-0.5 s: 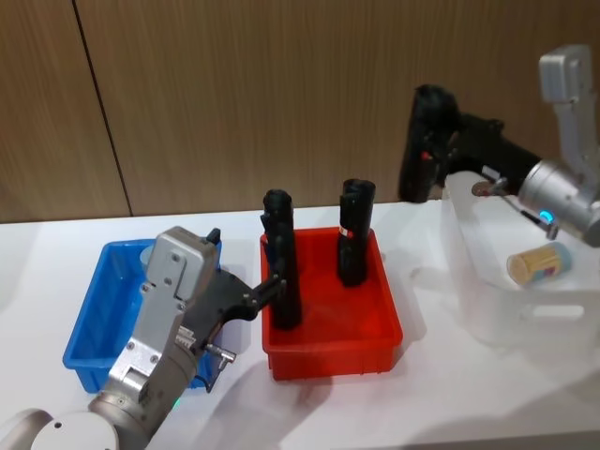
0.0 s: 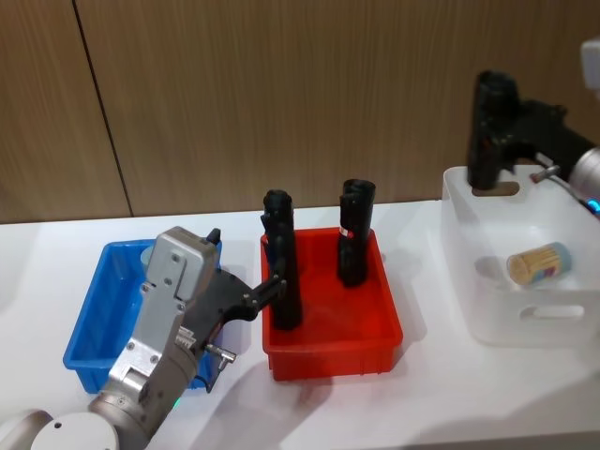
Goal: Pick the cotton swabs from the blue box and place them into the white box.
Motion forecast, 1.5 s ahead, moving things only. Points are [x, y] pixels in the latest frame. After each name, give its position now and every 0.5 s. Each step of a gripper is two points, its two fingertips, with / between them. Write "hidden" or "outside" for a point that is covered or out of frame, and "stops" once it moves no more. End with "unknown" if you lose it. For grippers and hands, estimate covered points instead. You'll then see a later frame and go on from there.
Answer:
black roll with red label: [491, 129] [530, 177] [568, 225] [554, 266]
cylindrical container of cotton swabs: [539, 263] [539, 263] [539, 263] [526, 252]
robot's right gripper: [480, 109]/[498, 99] [539, 135]/[558, 127] [553, 156]/[589, 143] [554, 161]/outside

